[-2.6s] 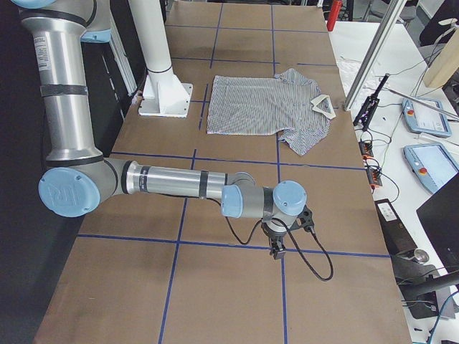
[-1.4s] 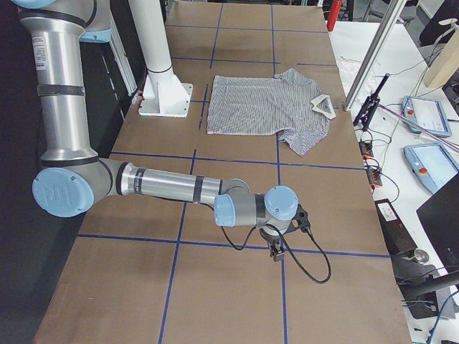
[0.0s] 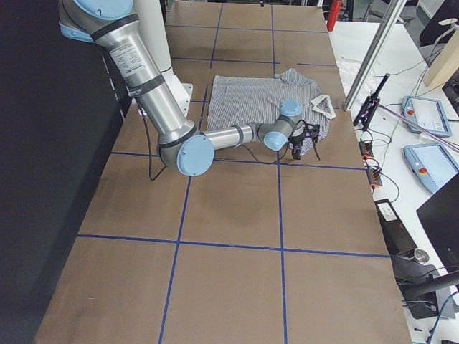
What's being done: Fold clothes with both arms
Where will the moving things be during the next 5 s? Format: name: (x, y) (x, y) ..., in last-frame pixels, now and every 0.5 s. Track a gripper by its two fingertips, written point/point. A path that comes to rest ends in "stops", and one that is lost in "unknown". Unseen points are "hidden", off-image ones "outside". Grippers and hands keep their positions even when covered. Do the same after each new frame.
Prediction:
robot's left gripper: (268, 7)/(263, 11) (268, 7)/(262, 11) (268, 7)/(263, 11) (268, 7)/(263, 11) (268, 7)/(262, 11) (269, 8)/(263, 11) (281, 21)/(277, 23) (288, 48)/(287, 51) (297, 54)/(296, 59) (296, 63)/(297, 67) (293, 69)/(294, 73)
robot's right gripper: (301, 146)/(299, 158) (302, 148)/(300, 159) (302, 151)/(302, 154) (299, 129)/(299, 129) (303, 111)/(302, 112) (307, 108)/(307, 110) (306, 99)/(303, 112) (301, 108)/(298, 124) (301, 124)/(297, 141) (299, 131)/(296, 149) (298, 132)/(294, 150)

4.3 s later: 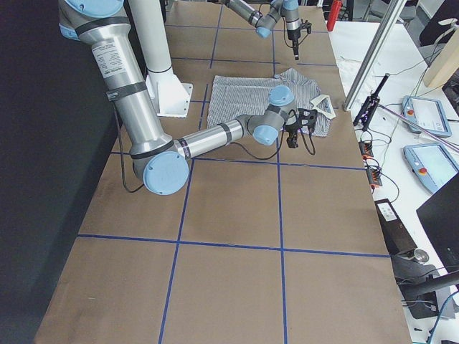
robot's left gripper: (297, 58)/(297, 62) (295, 67)/(295, 71) (293, 69)/(293, 73) (292, 70)/(292, 74) (296, 73)/(296, 73) (299, 80)/(299, 80) (300, 88)/(300, 88) (300, 85)/(302, 88) (286, 81)/(288, 84) (279, 78)/(280, 80) (278, 78)/(279, 80)
robot's right gripper: (300, 129)/(296, 146) (298, 132)/(295, 150) (298, 133)/(294, 150) (298, 133)/(294, 151) (297, 134)/(294, 151) (297, 134)/(294, 152) (298, 133)/(295, 151) (295, 130)/(292, 148) (267, 122)/(263, 138) (227, 115)/(220, 127) (214, 120)/(207, 128)

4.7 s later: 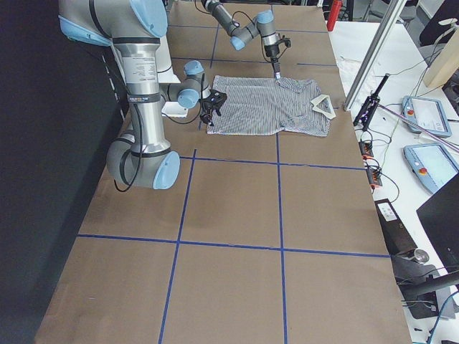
robot's left gripper: (278, 78)/(280, 80) (278, 78)/(279, 81) (278, 78)/(279, 81) (278, 78)/(279, 81) (273, 75)/(274, 77) (246, 76)/(249, 79) (226, 75)/(227, 78) (221, 76)/(222, 80) (218, 77)/(220, 81) (218, 79)/(218, 80) (215, 77)/(215, 77)
robot's right gripper: (218, 116)/(211, 126) (214, 122)/(207, 130) (213, 127)/(206, 134) (211, 130)/(207, 134) (210, 128)/(209, 129) (208, 125)/(208, 125) stops

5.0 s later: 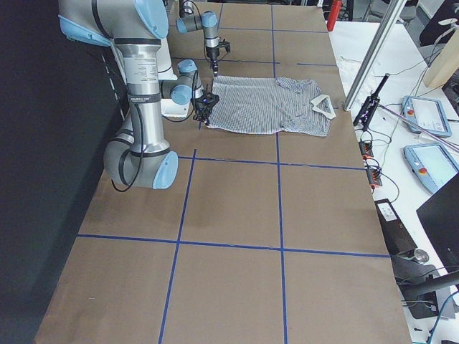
striped polo shirt: (268, 106) (272, 107) (276, 107) (281, 107) (283, 107) stops
robot's left gripper: (215, 77)/(215, 77) (205, 68)/(205, 68) (235, 69)/(235, 69) (277, 68)/(278, 68) (296, 69)/(296, 69) stops
robot's right gripper: (206, 124)/(206, 125) (198, 118)/(198, 119) (238, 116)/(238, 116) (284, 125)/(284, 125) (310, 128)/(310, 128) (313, 129)/(313, 129) (313, 129)/(313, 129) (310, 121)/(306, 127) (278, 122)/(273, 130) (264, 126)/(258, 134) (266, 130)/(260, 137)

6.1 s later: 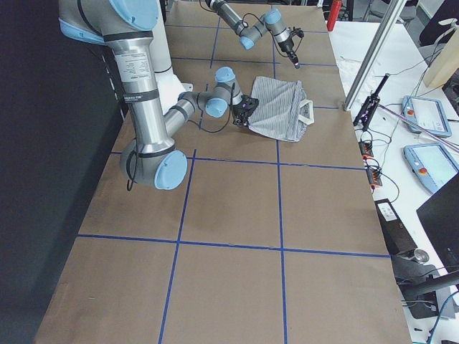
striped polo shirt: (280, 109) (254, 116) (235, 121) (231, 122) stops
robot's left gripper: (298, 69)/(299, 70) (298, 69)/(299, 70) (294, 72)/(295, 73) (276, 80)/(277, 81) (261, 83)/(262, 84) (247, 83)/(249, 83) (240, 86)/(241, 88) (238, 86)/(239, 88) (234, 88)/(235, 91) stops
robot's right gripper: (248, 126)/(248, 127) (201, 120)/(200, 120) (183, 114)/(181, 117) (197, 106)/(189, 117) (213, 100)/(203, 113) (233, 101)/(224, 114) (237, 103)/(228, 117) stops

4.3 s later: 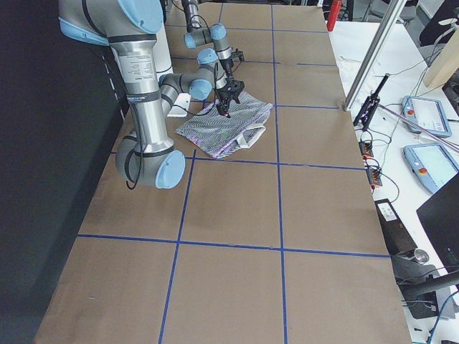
striped polo shirt: (228, 123) (228, 123) (232, 120) (245, 111) (258, 102) (265, 97) stops
robot's left gripper: (234, 88)/(235, 91) (234, 89)/(235, 92) (238, 88)/(238, 88) (267, 75)/(267, 75) (300, 74)/(300, 74) (298, 71)/(299, 72) (295, 69)/(296, 70) stops

